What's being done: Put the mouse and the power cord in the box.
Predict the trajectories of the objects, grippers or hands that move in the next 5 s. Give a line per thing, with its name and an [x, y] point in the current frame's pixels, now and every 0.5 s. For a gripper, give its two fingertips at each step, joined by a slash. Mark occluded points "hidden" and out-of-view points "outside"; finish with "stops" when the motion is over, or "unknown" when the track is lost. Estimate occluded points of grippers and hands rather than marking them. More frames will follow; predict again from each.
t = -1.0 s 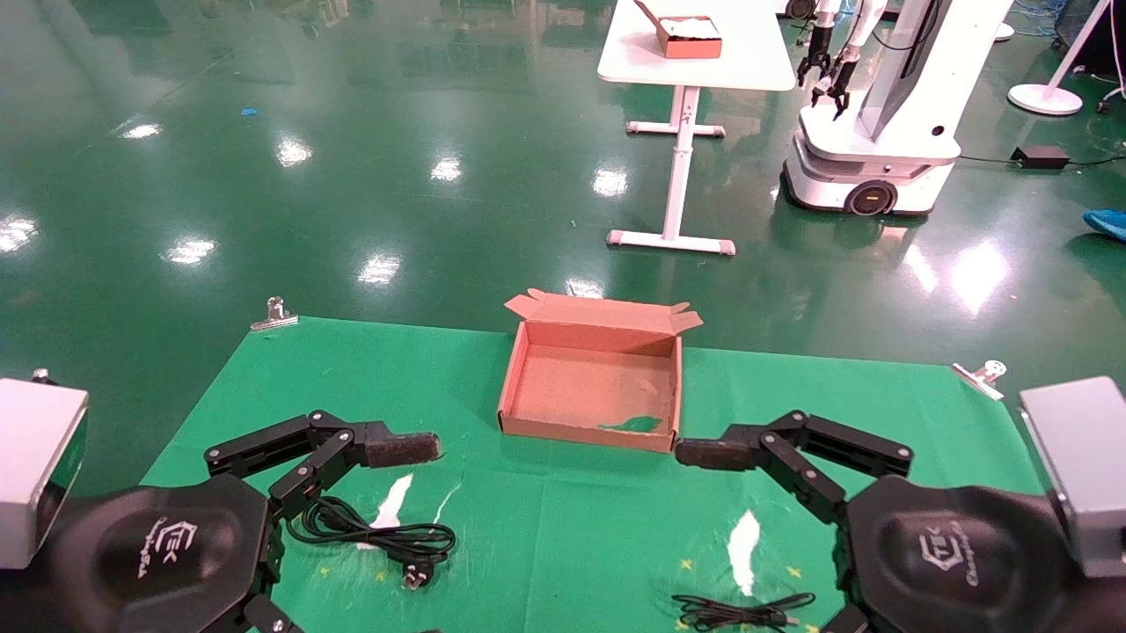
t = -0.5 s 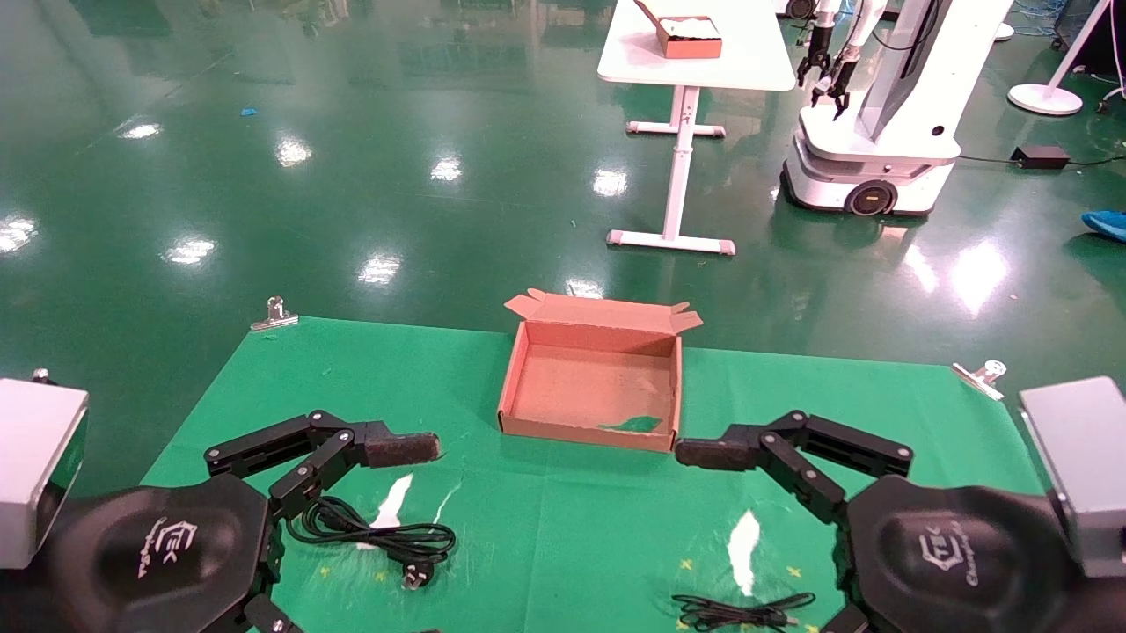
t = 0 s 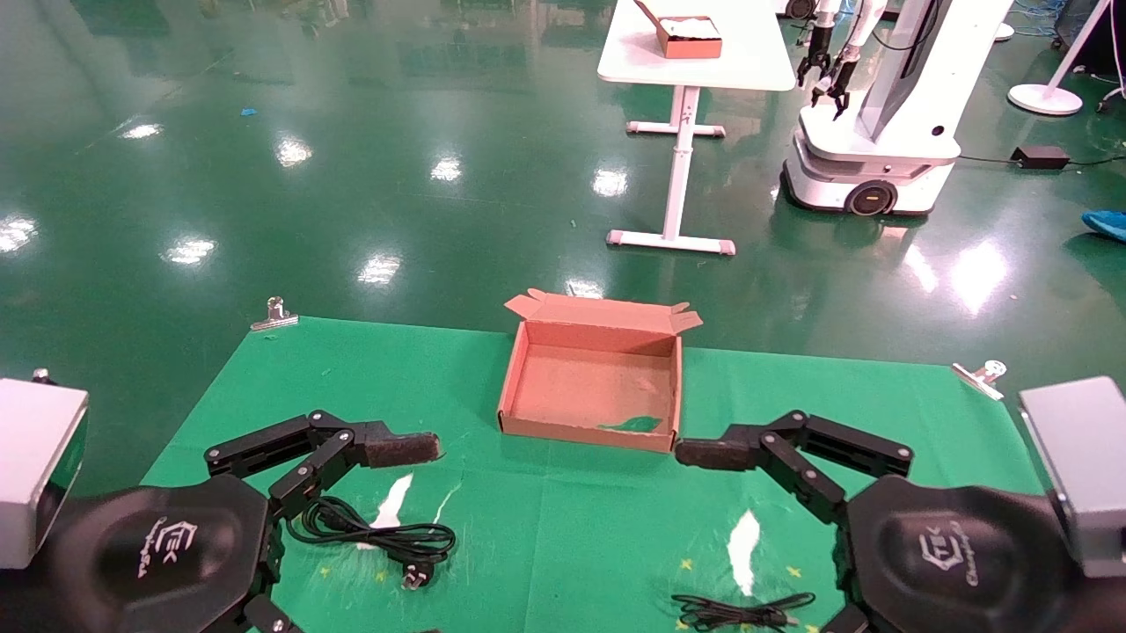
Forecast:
black bundled power cord: [375, 538] [375, 538] [375, 538] [375, 538] [375, 538] [375, 538] [375, 538] [376, 540] [385, 526] [422, 448] [462, 356]
black wired mouse: [889, 628] [889, 628] [889, 628] [889, 628] [889, 628] [889, 628] [889, 628] [884, 626] [868, 604] [812, 505] [745, 414]
robot's left gripper: [425, 627]/[423, 472] outside/[423, 506] [379, 620]/[398, 525] [365, 584]/[387, 508] [355, 567]/[376, 498] [349, 575]/[371, 506] [349, 577]/[371, 511] [355, 571]/[372, 518] [363, 557]/[371, 532] [390, 526]/[391, 514] [486, 358]/[482, 350]
robot's right gripper: [687, 604]/[696, 452] [716, 627]/[720, 491] [760, 603]/[758, 506] [773, 621]/[755, 539] [776, 623]/[754, 546] [775, 628]/[752, 552] [770, 626]/[747, 552] [763, 619]/[746, 563] [755, 604]/[747, 578] [758, 538]/[757, 529] [735, 325]/[736, 318]

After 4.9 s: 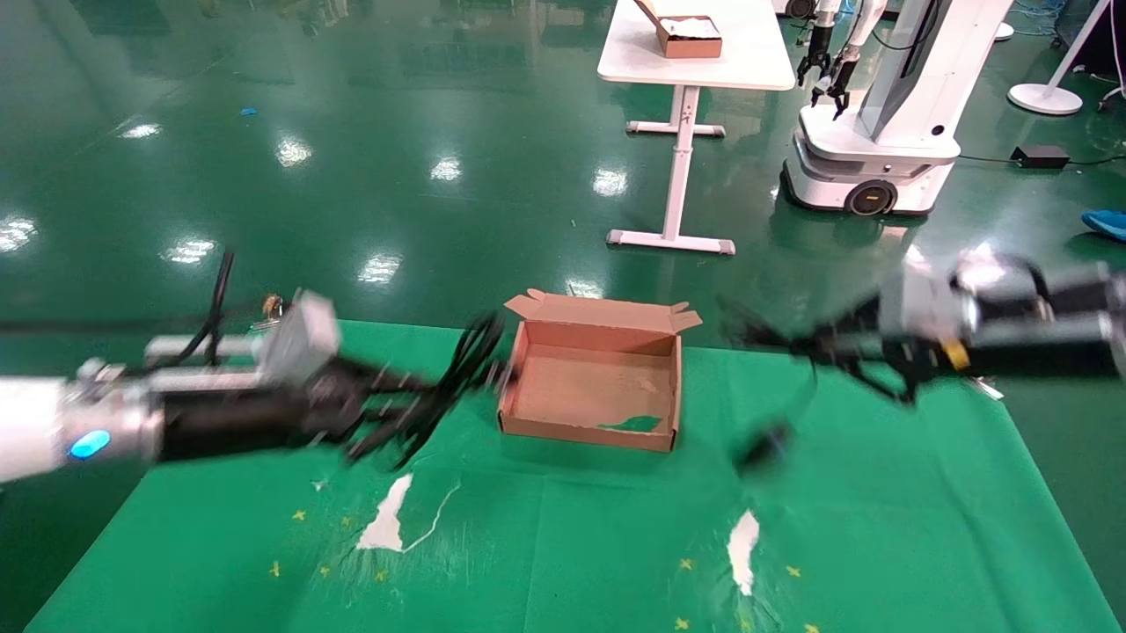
black bundled power cord: [450, 385] [511, 239] [463, 256] [488, 322] [577, 359] [619, 361] [618, 358] [606, 372] [598, 380] stops
black wired mouse: [767, 426] [656, 370] [624, 385] [629, 401] [628, 404] [627, 404] [627, 404] [623, 402] stops
robot's left gripper: [462, 399]/[459, 390] [523, 249]/[518, 241] [467, 276]/[463, 268] [489, 335]/[486, 327] [573, 374]/[571, 366] [595, 358]/[596, 349] [604, 363]/[604, 351] [606, 425]/[602, 394] [598, 474]/[579, 412] [551, 509]/[526, 418] [456, 591]/[447, 453]
robot's right gripper: [756, 363]/[756, 355] [639, 285]/[640, 278] [602, 338]/[603, 332] [647, 278]/[652, 264] [758, 171]/[771, 124] [789, 212]/[799, 131] [782, 207]/[791, 116] [744, 238]/[762, 147] [708, 292]/[735, 202] [691, 373]/[719, 275] [685, 518]/[703, 391]

